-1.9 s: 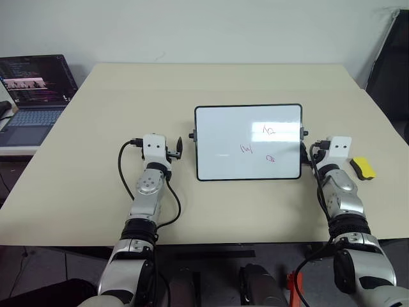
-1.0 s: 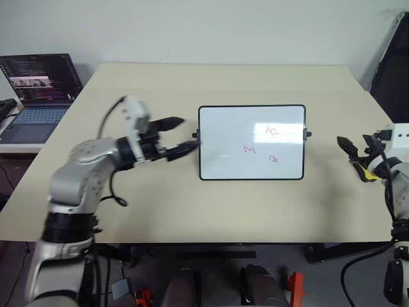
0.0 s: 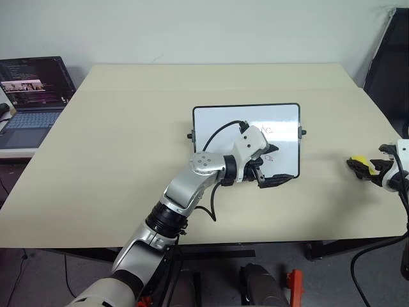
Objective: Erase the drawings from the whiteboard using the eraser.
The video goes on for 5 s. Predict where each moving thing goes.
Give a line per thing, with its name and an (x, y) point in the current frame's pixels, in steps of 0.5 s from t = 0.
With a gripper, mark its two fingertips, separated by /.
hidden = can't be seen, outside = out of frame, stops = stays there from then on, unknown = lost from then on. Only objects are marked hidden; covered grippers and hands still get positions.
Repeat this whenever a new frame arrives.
yellow and black eraser: (362, 168) (363, 167) (361, 161) (329, 96) (289, 108) (271, 131) (277, 129) (274, 145) (282, 129) (270, 141) (280, 131)
left gripper: (294, 176)/(279, 148) (289, 178)/(275, 151) (282, 175)/(268, 149) (241, 156)/(225, 131) (223, 161)/(207, 135) (222, 168)/(207, 141) (222, 169)/(208, 142) (224, 167)/(211, 140) stops
right gripper: (347, 161)/(369, 160) (350, 160)/(368, 162) (350, 154)/(366, 157) (313, 92)/(335, 90) (276, 107)/(293, 101) (262, 134)/(274, 125) (269, 132)/(281, 124) (266, 148)/(277, 139) (274, 132)/(286, 124) (261, 145)/(273, 135) (271, 134)/(284, 125)

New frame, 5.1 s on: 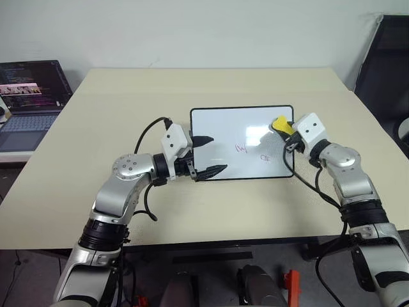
yellow and black eraser: (284, 127) (310, 140) (323, 142) (305, 141) (253, 138) (257, 136) (259, 134) (256, 164) (277, 148) (331, 144) (328, 146)
left gripper: (228, 166)/(214, 139) (211, 162)/(198, 135) (204, 159)/(191, 132) (206, 160)/(194, 133) (208, 165)/(196, 138) (209, 166)/(196, 139) (209, 166)/(197, 139) (210, 165)/(198, 138) (209, 161)/(197, 134) (202, 154)/(189, 127) (204, 156)/(191, 129)
right gripper: (275, 130)/(288, 122) (297, 143)/(312, 135) (308, 144)/(325, 137) (291, 144)/(306, 135) (244, 142)/(255, 131) (250, 140)/(259, 129) (254, 138)/(263, 127) (250, 170)/(256, 158) (265, 152)/(278, 142) (316, 146)/(333, 138) (313, 148)/(330, 140)

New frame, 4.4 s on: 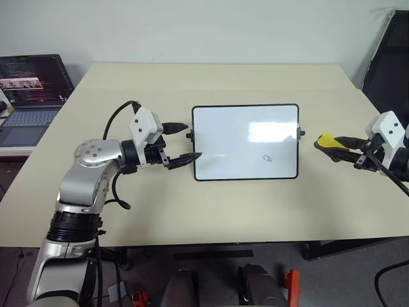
yellow and black eraser: (331, 144) (328, 145) (326, 147) (317, 147) (297, 147) (278, 148) (272, 151) (270, 175) (314, 130) (357, 123) (354, 147)
left gripper: (202, 153)/(189, 127) (204, 155)/(191, 129) (205, 157)/(192, 131) (207, 159)/(194, 132) (209, 161)/(197, 134) (212, 162)/(199, 136) (212, 161)/(200, 135) (212, 161)/(200, 134) (224, 165)/(212, 137) (242, 169)/(231, 141) (251, 171)/(239, 141)
right gripper: (316, 146)/(334, 138) (314, 147)/(331, 140) (311, 149)/(328, 141) (304, 150)/(319, 142) (289, 152)/(300, 142) (273, 153)/(281, 142) (269, 157)/(275, 146) (266, 181)/(272, 169) (305, 133)/(319, 125) (345, 116)/(365, 118) (343, 140)/(361, 141)

